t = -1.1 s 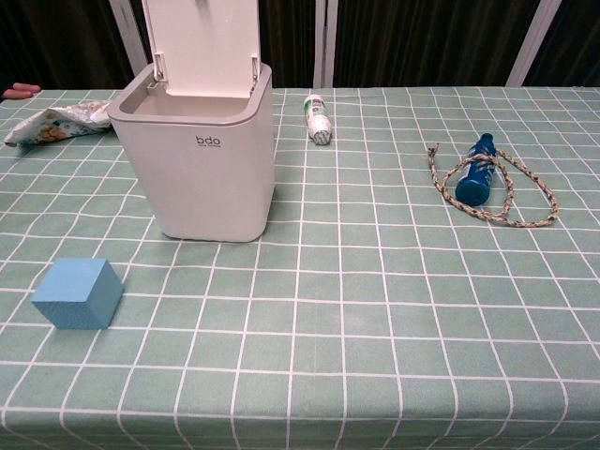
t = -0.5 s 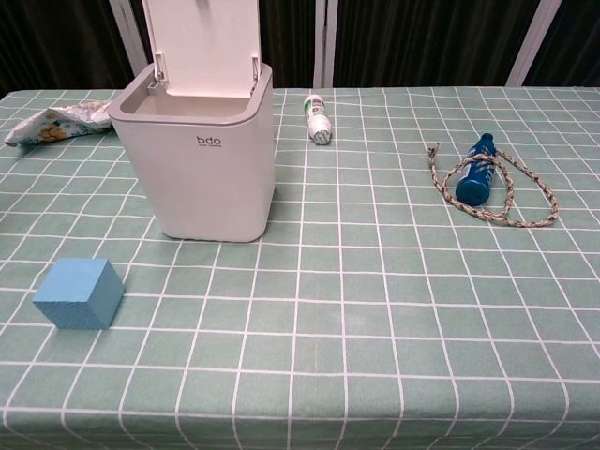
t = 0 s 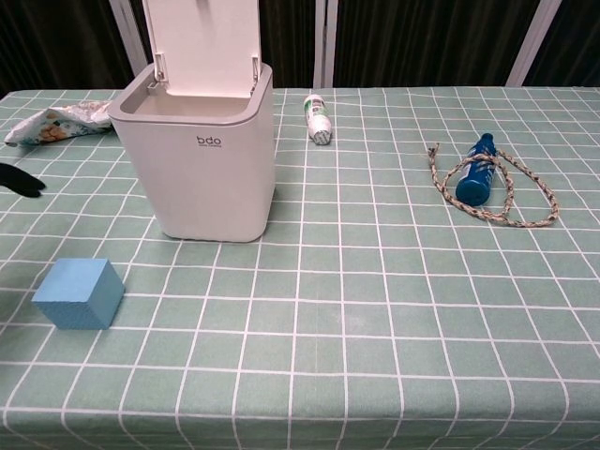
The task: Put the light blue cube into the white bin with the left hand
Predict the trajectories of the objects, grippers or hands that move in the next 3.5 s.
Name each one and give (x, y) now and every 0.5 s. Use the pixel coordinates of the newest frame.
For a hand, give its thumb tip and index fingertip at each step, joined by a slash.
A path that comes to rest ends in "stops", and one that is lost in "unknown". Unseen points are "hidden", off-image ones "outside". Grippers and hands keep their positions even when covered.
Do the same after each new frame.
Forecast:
light blue cube: (79, 293) (79, 293) (79, 293) (59, 256) (48, 123) (149, 31) (192, 94) hidden
left robot hand: (0, 302)/(45, 187) (71, 336)/(141, 223) (89, 318)/(132, 252) (71, 271)/(78, 231) (52, 126)/(56, 94) (159, 14)/(170, 0) (171, 42)/(192, 0) outside

